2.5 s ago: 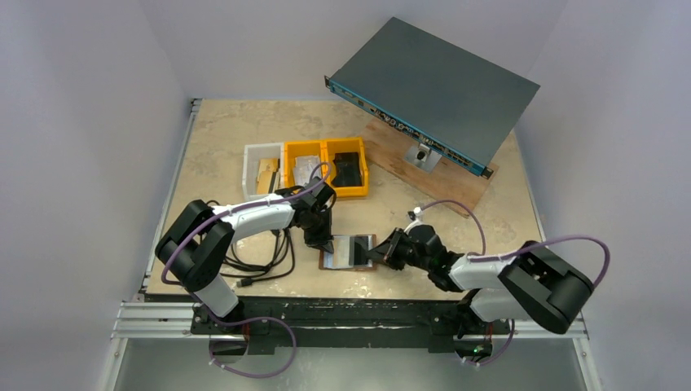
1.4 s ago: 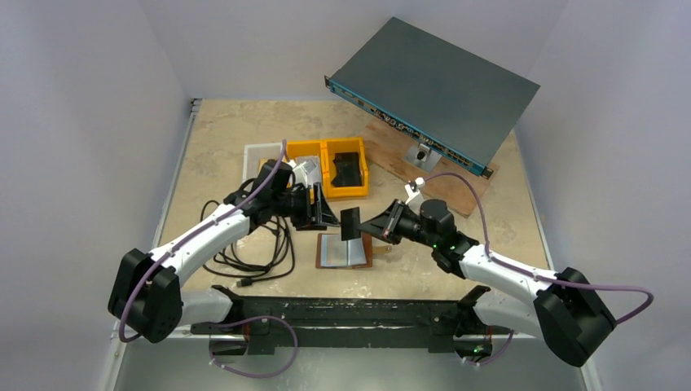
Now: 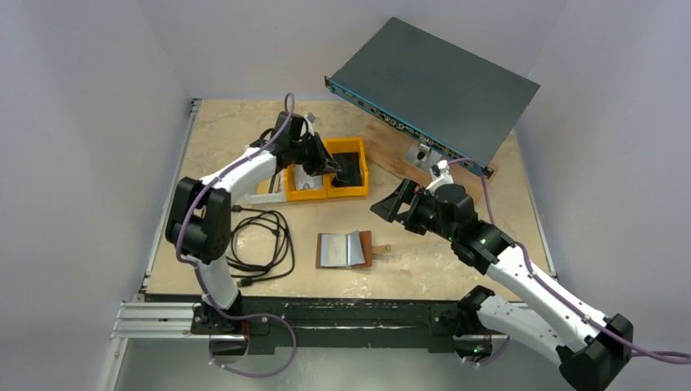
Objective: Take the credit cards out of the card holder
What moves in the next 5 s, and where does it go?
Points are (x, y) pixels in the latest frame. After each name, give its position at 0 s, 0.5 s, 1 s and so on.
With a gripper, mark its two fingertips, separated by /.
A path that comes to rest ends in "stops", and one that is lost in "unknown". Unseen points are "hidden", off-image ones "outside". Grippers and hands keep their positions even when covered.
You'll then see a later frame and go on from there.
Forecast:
robot's left gripper: (340, 170)/(341, 170) (340, 171)/(345, 168) (331, 173)/(338, 169) (308, 211)/(315, 208) (303, 241)/(309, 238) (305, 244)/(310, 241) (316, 254)/(321, 252) (325, 248)/(329, 247) (326, 251)/(329, 250) stops
robot's right gripper: (372, 206)/(395, 216) (377, 205)/(402, 213) (365, 214)/(392, 221) (337, 241)/(355, 241) (331, 249)/(348, 248) (334, 252)/(350, 250) (338, 253)/(340, 253) (337, 254)/(339, 254) (339, 254)/(342, 254) (343, 254)/(345, 254) (345, 254)/(347, 254)

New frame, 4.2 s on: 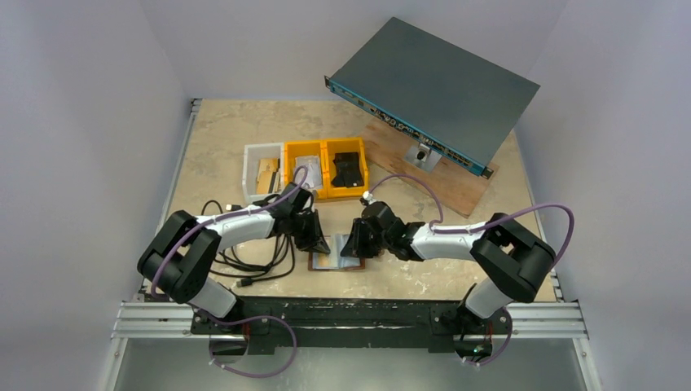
gold card: (323, 253) (323, 253) (323, 253) (323, 253) (328, 255) (337, 256) stops
robot's left gripper: (328, 250)/(328, 250) (329, 250)/(330, 250) (328, 250)/(328, 250) (332, 250)/(332, 250) (333, 250)/(334, 250) (343, 245)/(343, 245) (361, 241)/(362, 241) (358, 246)/(359, 245) (342, 242)/(344, 241) (328, 252)/(329, 252) (328, 253)/(328, 253)
robot's right gripper: (342, 254)/(344, 254) (345, 255)/(346, 255) (345, 254)/(346, 254) (344, 254)/(345, 254) (344, 250)/(349, 251) (348, 236)/(355, 237) (359, 233)/(367, 234) (360, 247)/(363, 248) (356, 255)/(358, 255) (347, 262)/(350, 263) (349, 259)/(355, 260)

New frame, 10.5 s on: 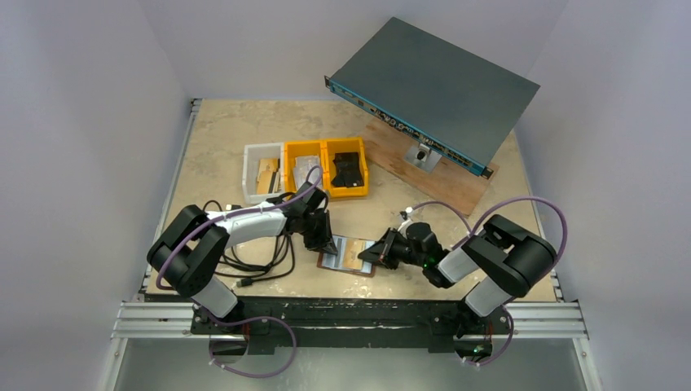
gold card: (354, 255) (357, 255) (360, 256) (357, 254) (354, 253) (354, 253) (353, 254) (358, 254) (363, 255) (372, 250) (362, 230)
robot's left gripper: (334, 252)/(335, 251) (334, 252)/(335, 251) (334, 251)/(335, 251) (334, 251)/(335, 251) (326, 248)/(327, 248) (344, 243)/(346, 242) (339, 252)/(340, 252) (340, 252)/(340, 252) (340, 252)/(341, 251) (340, 251)/(341, 251) (328, 221)/(339, 219)
robot's right gripper: (359, 255)/(360, 256) (364, 255)/(365, 256) (366, 256)/(368, 257) (362, 255)/(365, 257) (358, 252)/(362, 254) (358, 251)/(362, 254) (358, 252)/(361, 254) (363, 253)/(363, 253) (370, 254)/(371, 255) (378, 251)/(379, 252) (370, 230)/(371, 230)

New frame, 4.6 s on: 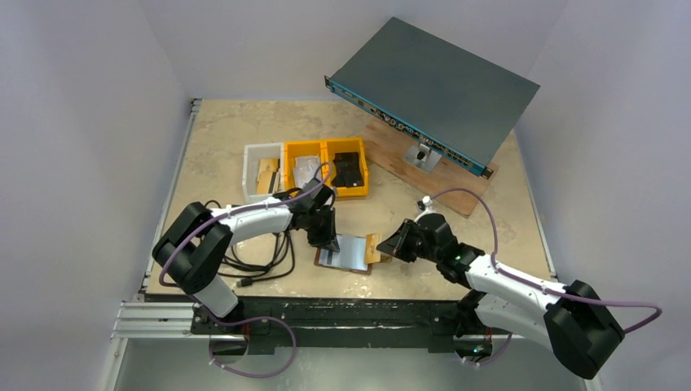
gold card: (375, 248) (358, 223) (344, 217) (335, 217) (294, 192) (265, 176) stops
robot's left gripper: (338, 249)/(339, 249) (326, 218)/(336, 215) (336, 220)/(340, 217) (338, 218)/(338, 217) (274, 181)/(275, 181) (257, 168)/(258, 167) (251, 169)/(266, 166) (266, 210)/(280, 205) (286, 234)/(299, 230) (305, 240)/(313, 238) (326, 251)/(327, 251)
robot's right gripper: (378, 247)/(379, 247) (364, 222)/(364, 223) (349, 216)/(350, 217) (348, 215)/(354, 219) (356, 211)/(376, 217) (361, 213)/(383, 217) (358, 218)/(382, 221) (330, 237)/(352, 234) (334, 248)/(352, 246) (342, 250)/(344, 250) (345, 253)/(346, 253)

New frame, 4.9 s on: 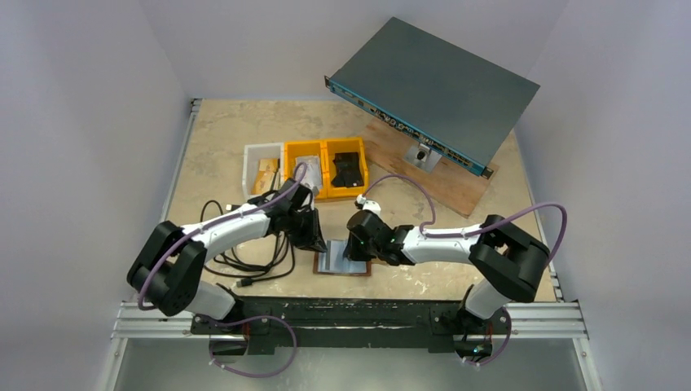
robot's left gripper: (325, 249)/(327, 249) (332, 253)/(332, 253) (335, 255)/(335, 255) (337, 255)/(337, 255) (352, 252)/(353, 252) (357, 258)/(358, 258) (332, 238)/(333, 238) (323, 248)/(324, 248) (326, 252)/(327, 252) stops
robot's right gripper: (345, 254)/(346, 254) (345, 254)/(346, 254) (342, 251)/(348, 252) (349, 243)/(360, 244) (361, 242)/(371, 243) (361, 242)/(370, 243) (346, 247)/(354, 248) (335, 251)/(344, 252) (335, 252)/(343, 254) (334, 251)/(343, 254) (343, 252)/(347, 256)

